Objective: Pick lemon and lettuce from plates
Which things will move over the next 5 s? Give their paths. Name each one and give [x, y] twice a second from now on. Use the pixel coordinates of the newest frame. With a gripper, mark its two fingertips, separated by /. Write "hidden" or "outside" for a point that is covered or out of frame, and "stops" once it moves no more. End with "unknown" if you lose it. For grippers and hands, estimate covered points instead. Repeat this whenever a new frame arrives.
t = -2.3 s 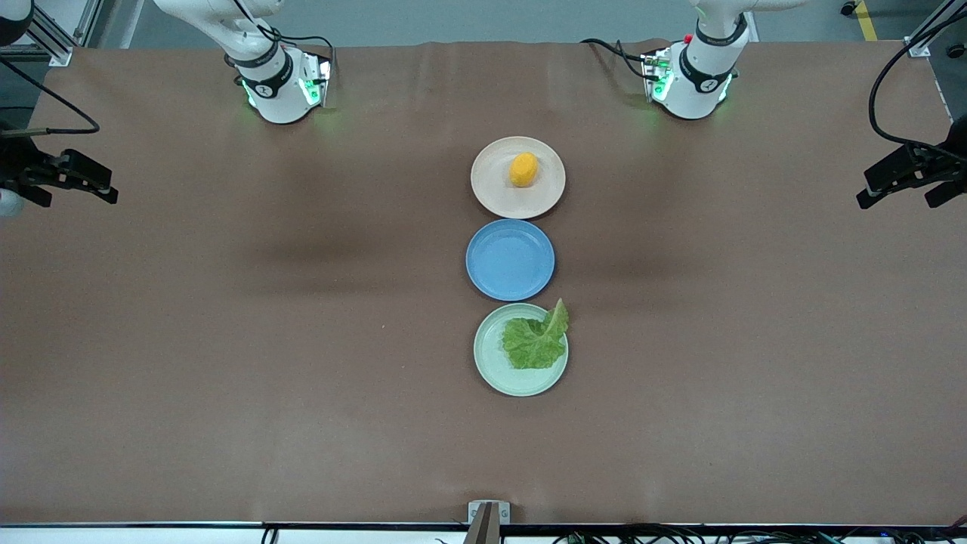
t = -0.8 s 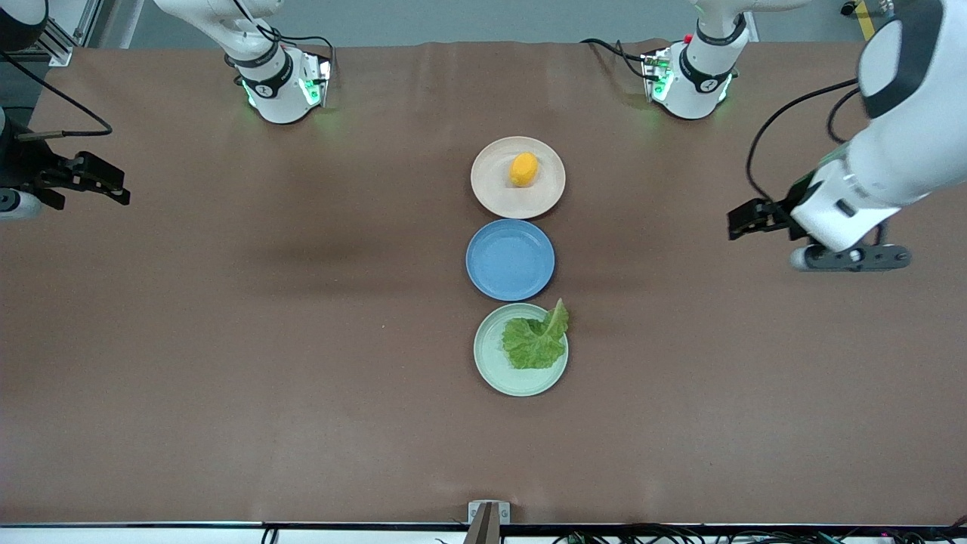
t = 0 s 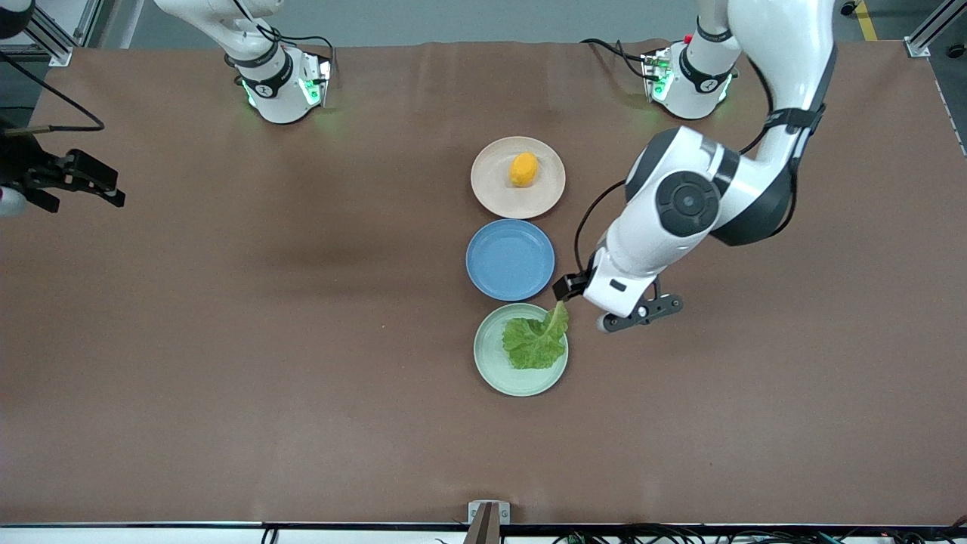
yellow lemon: [523, 169] [523, 169] [523, 169] [523, 169] [523, 169] [523, 169] [523, 169] [522, 170] [516, 175] [465, 206] [356, 250]
robot's left gripper: [565, 297]/[610, 284] [528, 331]/[568, 315] [521, 338]/[560, 325] [515, 349]/[553, 339] [517, 350]/[556, 342] [515, 347]/[552, 339] [516, 346]/[550, 339] [522, 345]/[543, 340] [526, 344]/[539, 341] [533, 343]/[534, 343] [538, 343]/[540, 342]
robot's right gripper: [60, 207]/[121, 202] [132, 259]/[184, 255] [273, 228]/[321, 239] [429, 157]/[472, 173] [482, 161]/[519, 175] [489, 170]/[523, 185] [498, 173]/[530, 187] [505, 169]/[535, 182] [509, 172]/[531, 181] [456, 209]/[483, 216] [334, 261]/[363, 264]

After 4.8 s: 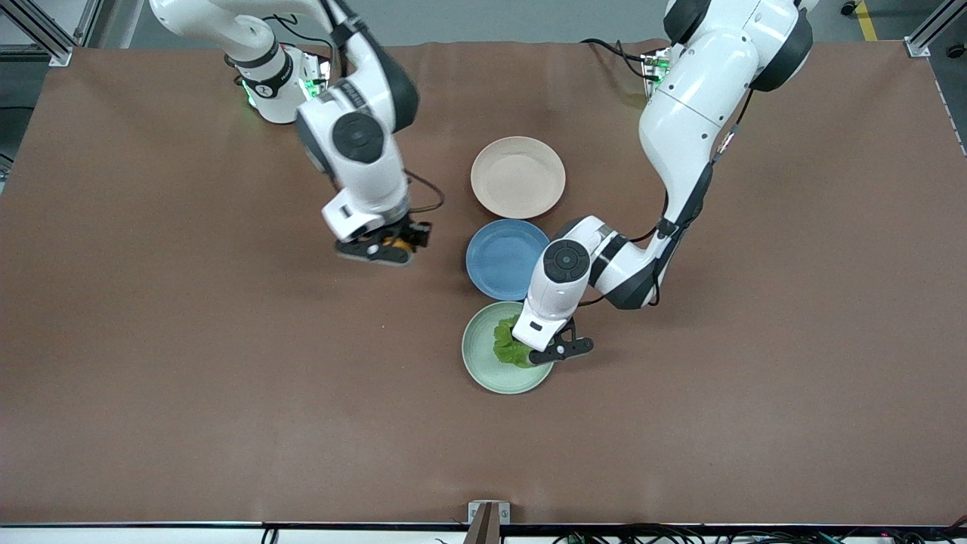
yellow lemon: [396, 240] [291, 266] [273, 274] [268, 280] [279, 280] stops
green lettuce leaf: [523, 338] [534, 341] [595, 327] [651, 311] [690, 294] [696, 288] [700, 294] stops
robot's left gripper: [534, 343]/[535, 343] [546, 344]/[548, 344] [589, 329]/[591, 328] [673, 308]/[674, 308] [704, 293]/[706, 293] [711, 285]/[712, 284] [707, 296]/[729, 288] [760, 287]/[806, 279] [811, 231]/[865, 226] [852, 205]/[911, 199] [855, 203]/[912, 197]
robot's right gripper: [385, 243]/[414, 248] [275, 275]/[304, 276] [243, 285]/[270, 282] [258, 289]/[284, 286] [268, 288]/[293, 285] [255, 288]/[293, 283] [195, 287]/[241, 281] [114, 270]/[168, 267] [89, 268]/[145, 266] [95, 263]/[151, 261] [93, 241]/[149, 239]

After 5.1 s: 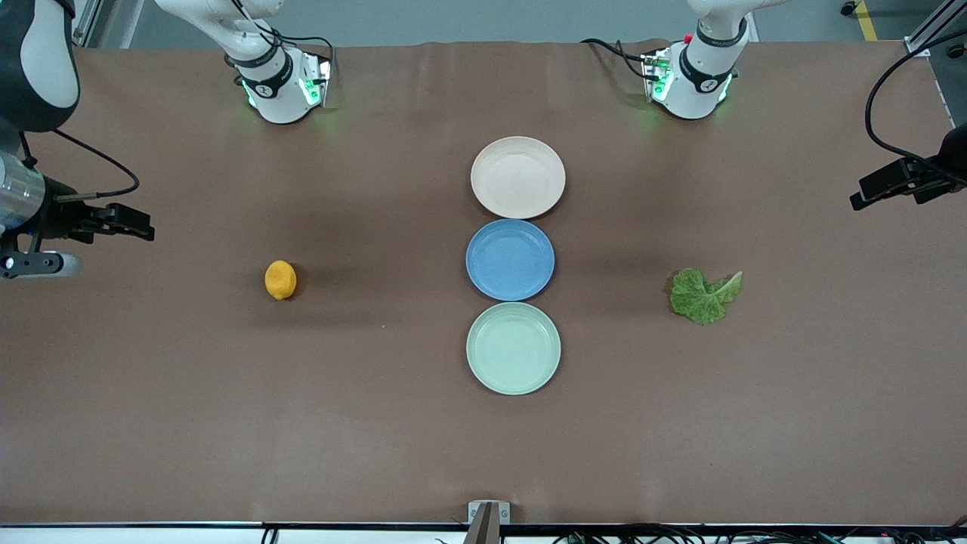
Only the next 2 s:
robot's right gripper: [94, 237]/[150, 234] [88, 214]/[145, 212] [83, 209]/[142, 206] [77, 210]/[136, 207] [76, 210]/[135, 208]

